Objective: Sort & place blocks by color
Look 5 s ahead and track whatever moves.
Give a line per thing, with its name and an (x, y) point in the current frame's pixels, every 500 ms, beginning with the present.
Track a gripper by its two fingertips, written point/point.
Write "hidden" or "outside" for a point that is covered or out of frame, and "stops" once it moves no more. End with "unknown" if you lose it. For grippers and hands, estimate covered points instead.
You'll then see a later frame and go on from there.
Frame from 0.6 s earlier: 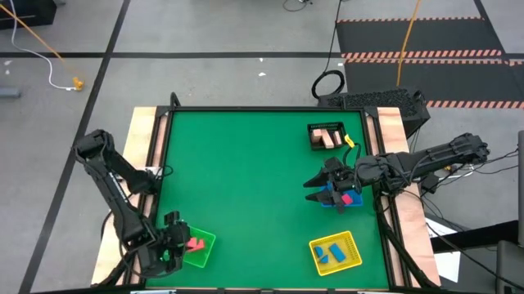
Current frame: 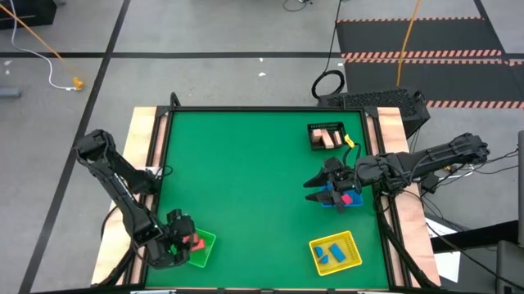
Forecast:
robot's left gripper: (194, 233)/(197, 245) (211, 210)/(211, 225) (226, 182)/(227, 195) (215, 164)/(217, 176) (211, 157)/(215, 169) stops
robot's right gripper: (306, 196)/(304, 186) (306, 197)/(304, 186) (306, 196)/(304, 186) (306, 196)/(304, 186) (306, 196)/(304, 186) (306, 197)/(304, 186) (306, 197)/(304, 186) (302, 177)/(302, 166) (325, 155)/(327, 144) (328, 150)/(333, 139) (326, 147)/(332, 137)

